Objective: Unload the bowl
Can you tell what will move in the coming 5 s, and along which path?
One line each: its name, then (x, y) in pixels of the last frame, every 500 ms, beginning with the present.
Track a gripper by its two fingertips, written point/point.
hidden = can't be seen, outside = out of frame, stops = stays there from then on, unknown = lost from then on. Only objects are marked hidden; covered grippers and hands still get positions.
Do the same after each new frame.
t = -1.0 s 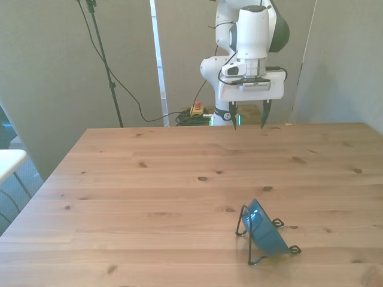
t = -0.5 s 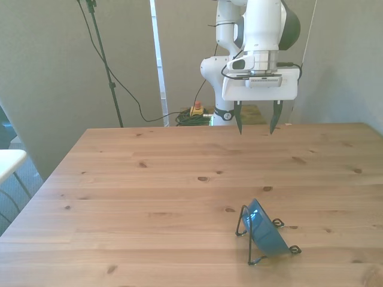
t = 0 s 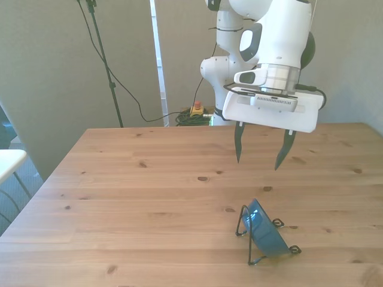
blue bowl: (265, 231) (265, 231) (265, 231) (265, 231) (267, 230) (268, 229) (269, 228) (271, 199) (273, 170) (268, 164) (262, 164)
gripper: (239, 159)/(273, 165) (241, 183)/(278, 196) (232, 196)/(267, 213) (229, 200)/(263, 219) (237, 207)/(263, 221) (244, 211)/(251, 215) (248, 210)/(248, 210) (267, 190)/(267, 190) (254, 160)/(254, 160) (244, 162)/(244, 162) (243, 162)/(243, 162)

